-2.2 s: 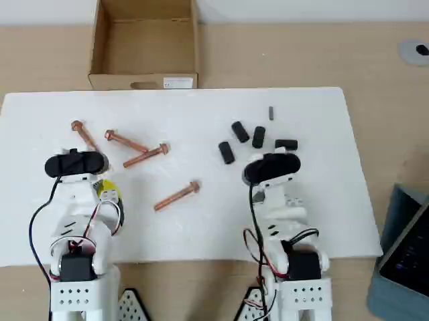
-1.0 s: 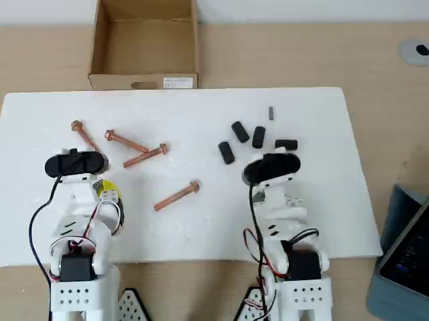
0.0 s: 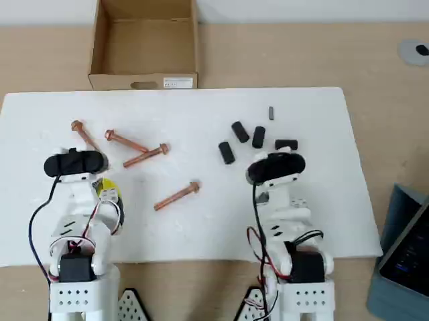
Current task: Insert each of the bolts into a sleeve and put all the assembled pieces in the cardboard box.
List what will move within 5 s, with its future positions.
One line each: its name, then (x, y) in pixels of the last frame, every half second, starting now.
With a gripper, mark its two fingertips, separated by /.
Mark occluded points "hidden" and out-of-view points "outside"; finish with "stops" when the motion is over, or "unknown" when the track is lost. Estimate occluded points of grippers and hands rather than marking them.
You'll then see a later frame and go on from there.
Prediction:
black sleeve 1: (227, 152) (227, 152) (227, 152) (227, 152) (227, 152) (227, 152) (227, 152) (227, 152) hidden (293, 143) (322, 150)
left gripper: (97, 177)/(103, 178) (91, 175)/(96, 176) (84, 172)/(90, 172) (74, 163)/(81, 162) (69, 159)/(76, 156) (69, 159)/(76, 156) (69, 159)/(76, 156) (69, 159)/(76, 156) (84, 158)/(92, 157) (149, 161)/(158, 166) (174, 165)/(190, 174)
right gripper: (260, 179)/(266, 177) (268, 171)/(274, 169) (268, 155)/(275, 153) (249, 146)/(261, 141) (231, 148)/(247, 141) (220, 152)/(239, 144) (220, 153)/(235, 146) (221, 150)/(233, 145) (235, 137)/(247, 133) (286, 140)/(300, 139) (316, 146)/(329, 146)

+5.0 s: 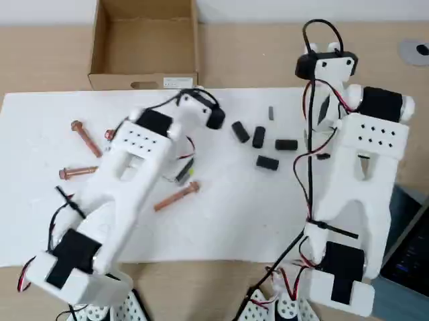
copper bolt 1: (177, 196) (177, 196) (177, 196) (174, 185) (170, 171) (155, 158) (132, 146) (145, 147) (157, 149) (171, 160) (178, 166)
black sleeve 1: (322, 150) (322, 150) (322, 150) (326, 145) (330, 140) (327, 147) (320, 163) hidden hidden (206, 187) (206, 187)
left gripper: (174, 165)/(190, 174) (177, 180)/(194, 191) (179, 185)/(191, 196) (176, 174)/(186, 183) (171, 160)/(181, 165) (153, 149)/(163, 152) (125, 140)/(135, 140) (135, 141)/(146, 140) (145, 142)/(157, 139) (159, 152)/(171, 149) (167, 158)/(179, 156)
right gripper: (316, 146)/(329, 146) (316, 146)/(329, 146) (316, 146)/(329, 146) (319, 144)/(333, 143) (323, 140)/(338, 138) (320, 148)/(335, 146) (312, 162)/(327, 162) (271, 173)/(283, 168) (229, 183)/(238, 173) (209, 191)/(218, 180) (203, 194)/(212, 183)

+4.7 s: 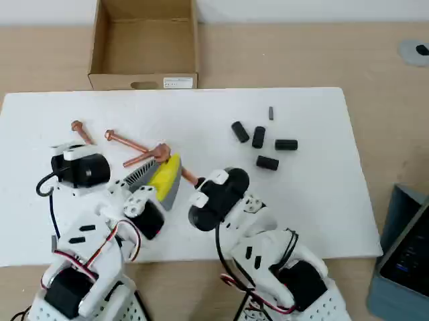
copper bolt 1: (177, 165) (179, 167) (180, 167) (188, 174) (197, 185) (207, 192) (207, 192) hidden hidden hidden hidden
left gripper: (165, 156)/(178, 154) (168, 159)/(180, 156) (168, 158)/(180, 156) (177, 164)/(189, 163) (186, 175)/(197, 174) (184, 177)/(204, 189) (156, 168)/(180, 172) (114, 176)/(124, 177) (109, 185)/(115, 186) stops
right gripper: (204, 194)/(212, 183) (203, 194)/(212, 183) (204, 194)/(212, 183) (204, 194)/(213, 184) (204, 197)/(213, 187) (206, 201)/(215, 190) (210, 198)/(219, 188) (229, 185)/(240, 177) (239, 166)/(251, 159) (222, 107)/(235, 102) (199, 78)/(211, 73)

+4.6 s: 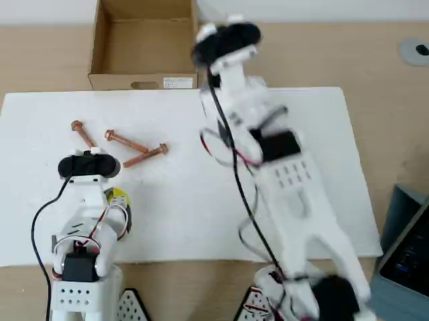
right gripper: (214, 89)/(227, 84) (194, 74)/(206, 70) (176, 61)/(186, 57) (174, 66)/(185, 62) (173, 63)/(189, 56) (175, 59)/(193, 52) (187, 62)/(205, 53) (223, 67)/(240, 57) (239, 100)/(253, 87) (251, 136)/(262, 121) (261, 164)/(270, 147)

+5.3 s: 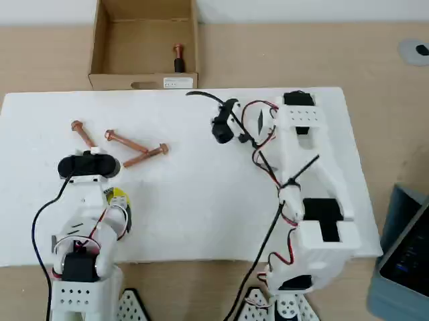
left gripper: (109, 187)/(115, 188) (109, 187)/(115, 188) (109, 187)/(115, 188) (108, 183)/(114, 184) (106, 180)/(112, 180) (105, 176)/(111, 177) (122, 161)/(131, 163) (132, 153)/(142, 160) (139, 148)/(152, 158) (147, 142)/(161, 157) (150, 146)/(161, 158)
right gripper: (261, 167)/(270, 149) (263, 169)/(269, 152) (263, 167)/(268, 156) (278, 169)/(286, 162) (293, 172)/(305, 168) (308, 174)/(323, 175) (305, 180)/(320, 181) stops

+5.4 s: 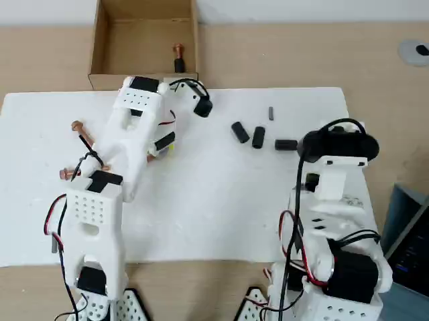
copper bolt 2: (149, 157) (146, 132) (131, 143) (124, 166) (131, 159) (139, 164) (162, 166) (184, 168) (189, 167) (191, 167) (200, 173)
black sleeve 2: (312, 182) (312, 182) (313, 181) (312, 179) (302, 173) (279, 164) (252, 174) (225, 183) (218, 186) stops
left gripper: (153, 149)/(160, 156) (151, 123)/(158, 130) (134, 130)/(143, 135) (124, 154)/(135, 157) (123, 152)/(135, 151) (126, 154)/(138, 150) (150, 156)/(162, 153) (174, 159)/(186, 156) (178, 158)/(190, 154) (178, 156)/(190, 153) (188, 162)/(200, 160)
right gripper: (305, 181)/(320, 183) (305, 181)/(320, 183) (305, 180)/(321, 181) (305, 178)/(320, 179) (295, 174)/(310, 173) (272, 169)/(286, 163) (247, 180)/(259, 172) (222, 190)/(231, 180) (216, 193)/(225, 182) stops

